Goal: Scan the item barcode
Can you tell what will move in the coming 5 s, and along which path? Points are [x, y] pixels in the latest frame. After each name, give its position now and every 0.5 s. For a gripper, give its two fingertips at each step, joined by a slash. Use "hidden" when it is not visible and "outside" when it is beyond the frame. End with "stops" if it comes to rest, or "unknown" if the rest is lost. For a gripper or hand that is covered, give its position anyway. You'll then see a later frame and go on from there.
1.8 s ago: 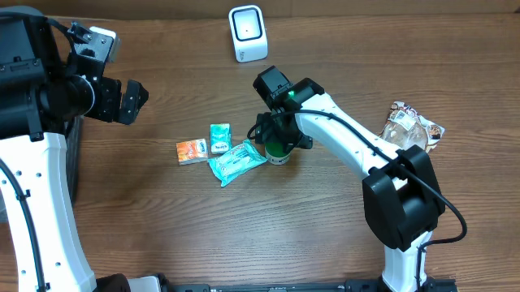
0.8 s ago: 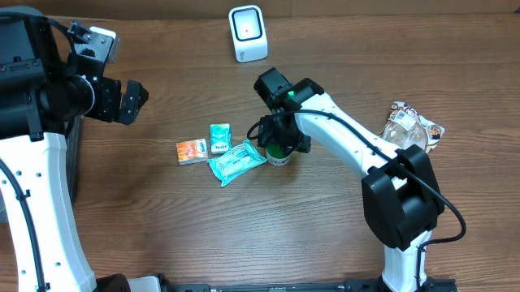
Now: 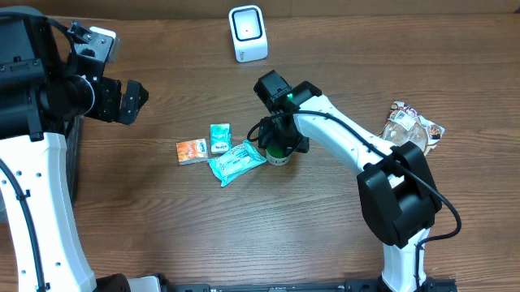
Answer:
white jar with green lid: [278, 152] [284, 154] [277, 118] [259, 81] [261, 77] [261, 93] [258, 121] [245, 10] hidden hidden hidden
robot's right gripper: [267, 145]/[292, 147] [275, 144]/[297, 152] [271, 104]/[284, 123] [260, 65]/[266, 90] [268, 56]/[271, 83] [245, 86]/[257, 99] [249, 93]/[272, 91] [240, 12]/[267, 7] [242, 17]/[266, 14] [240, 18]/[264, 15] [239, 44]/[262, 38]

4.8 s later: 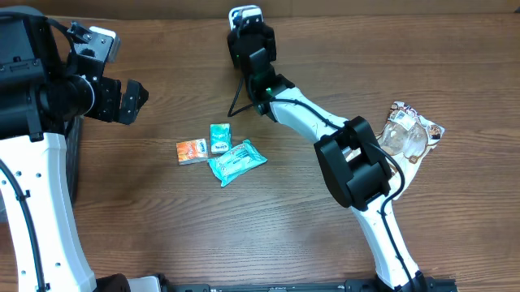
white jar with green lid: hidden hidden hidden [364, 112] [376, 122] stops
robot's right gripper: [239, 31]/[262, 27] [253, 50]/[281, 47] [315, 93]/[341, 99] [365, 104]/[388, 115] [369, 113]/[391, 123] [363, 112]/[393, 126] [362, 84]/[399, 98] [293, 101]/[329, 103] [271, 122]/[305, 121] [266, 119]/[299, 120] [259, 125]/[288, 128]

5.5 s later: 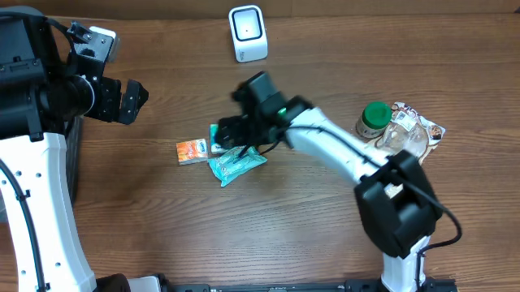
teal wet wipes packet: [237, 162] [237, 162] [241, 160] [247, 154] [248, 151] [247, 152] [252, 154] [279, 155] [307, 154] [298, 157] [292, 163]
robot's right gripper: [213, 142]/[241, 137] [182, 161]/[210, 155] [205, 181]/[233, 178] [250, 170]/[280, 169] [249, 160]/[274, 158] [248, 158]/[269, 157] [254, 169]/[254, 169] [289, 157]/[289, 157] [328, 177]/[328, 177] [292, 182]/[299, 179] [276, 186]/[292, 176]

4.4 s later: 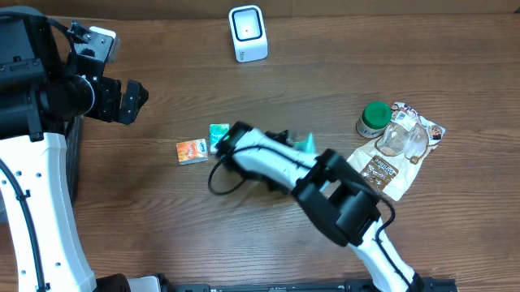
teal wet wipes packet: [299, 156] [293, 161] [287, 167] [287, 175] [290, 185] [291, 185] [285, 182] [238, 157] [216, 147] [230, 160] [241, 170]
robot's right gripper: [307, 177]/[311, 175] [276, 190]/[291, 180] [265, 156]/[285, 153] [277, 160]/[289, 162] [283, 168]/[300, 170] [285, 185]/[299, 186] [290, 185]/[294, 185] [240, 149]/[243, 149] [236, 160]/[238, 161] [252, 168]/[260, 170] [250, 162]/[264, 161]

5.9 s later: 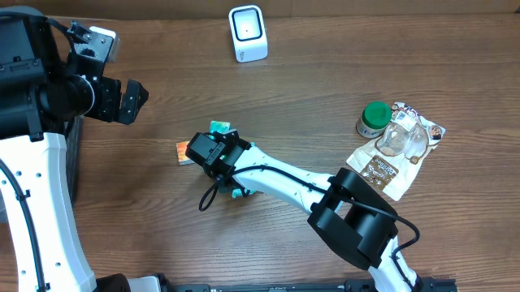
teal wet wipes packet: [242, 170] [247, 171] [242, 172] [207, 170] [219, 182] [228, 191] [230, 193] [233, 195] [238, 191] [253, 181] [275, 167]
robot's right gripper: [236, 177]/[247, 173] [244, 182]/[256, 177] [248, 184]/[250, 184] [202, 170]/[203, 170] [218, 200]/[219, 201] [240, 192]/[252, 193] [250, 171]/[285, 169] [208, 188]/[218, 182] [212, 194]/[221, 188] [246, 162]/[256, 159] [276, 143]/[291, 144]

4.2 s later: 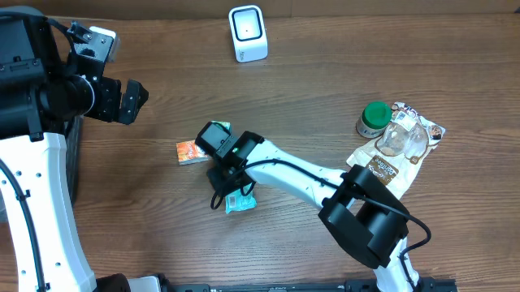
teal wet wipes packet: [240, 189] [262, 175] [284, 161] [281, 158] [277, 155] [274, 157] [271, 160] [267, 162] [267, 162] [266, 163] [262, 165]
robot's right gripper: [222, 187]/[231, 182] [256, 153]/[272, 152] [283, 145]/[285, 145] [285, 162]/[286, 162] [271, 146]/[276, 147] [286, 158]/[291, 158] [264, 176]/[272, 175] [267, 171]/[280, 170] [291, 130]/[314, 129] [279, 148]/[299, 146] [264, 164]/[272, 164]

